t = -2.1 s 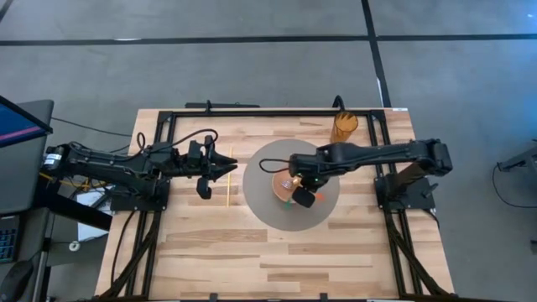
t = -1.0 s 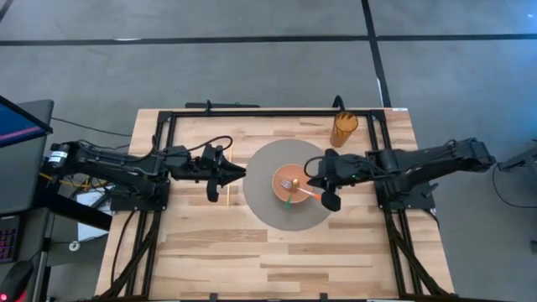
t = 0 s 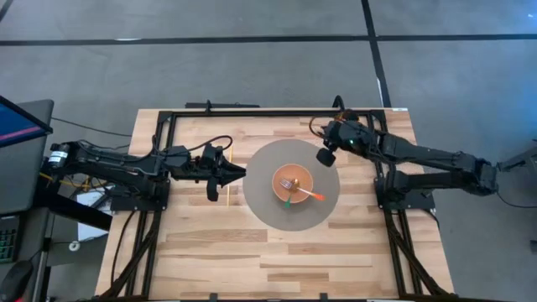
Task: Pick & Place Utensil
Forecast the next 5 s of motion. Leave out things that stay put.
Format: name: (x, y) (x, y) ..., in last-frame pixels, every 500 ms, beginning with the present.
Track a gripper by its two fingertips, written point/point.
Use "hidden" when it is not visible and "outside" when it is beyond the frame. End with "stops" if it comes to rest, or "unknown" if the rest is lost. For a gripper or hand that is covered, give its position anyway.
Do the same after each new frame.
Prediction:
amber plastic cup: (343, 129) (343, 129) (343, 129) (343, 129) (343, 129) (342, 129) (338, 133) (332, 140) (324, 144) (314, 145) (305, 145)
right gripper: (317, 134)/(321, 127) (323, 134)/(328, 126) (328, 134)/(335, 125) (332, 134)/(338, 125) (333, 132)/(339, 125) (335, 131)/(339, 124) (332, 135)/(336, 128) (326, 141)/(329, 134) (318, 144)/(322, 138) (309, 145)/(312, 138) (300, 145)/(302, 138)

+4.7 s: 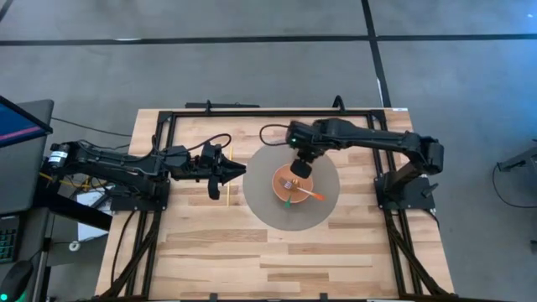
left gripper: (247, 171)/(247, 167) (247, 171)/(247, 167) (247, 171)/(247, 167) (247, 171)/(247, 167) (246, 180)/(246, 176) (244, 174)/(244, 171) (235, 178)/(234, 173) (227, 171)/(225, 163) (226, 164)/(224, 154) stops
right gripper: (305, 145)/(308, 138) (296, 144)/(299, 138) (296, 146)/(300, 136) (296, 138)/(300, 128) (305, 161)/(305, 152) (312, 173)/(313, 166) (315, 178)/(315, 173) stops

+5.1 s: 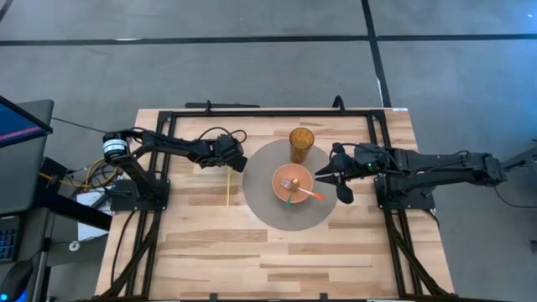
yellow straw: (229, 176) (223, 176) (226, 172) (241, 156) (259, 137) (281, 133) (297, 134) (308, 135) (311, 136) stops
left gripper: (229, 161)/(227, 156) (230, 159)/(228, 156) (237, 154)/(236, 151) (250, 139)/(249, 136) (266, 123)/(265, 120) (289, 121)/(288, 119) (305, 124)/(304, 122) (314, 127)/(313, 124) (315, 129)/(314, 124) (309, 124)/(308, 117) (270, 122)/(268, 114)

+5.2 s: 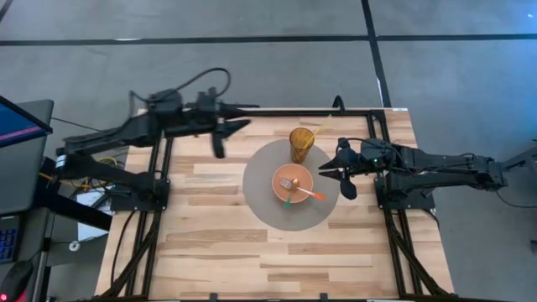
left gripper: (251, 122)/(248, 112) (223, 134)/(223, 125) (217, 152)/(218, 144) (210, 166)/(212, 158) (204, 178)/(206, 169) (207, 180)/(209, 173) stops
right gripper: (318, 174)/(318, 168) (318, 174)/(318, 168) (318, 174)/(318, 168) (318, 174)/(318, 168) (318, 174)/(318, 168) (318, 174)/(318, 168) (322, 174)/(321, 168) (339, 172)/(338, 166) (352, 165)/(351, 159) (342, 172)/(341, 166) (336, 173)/(336, 168)

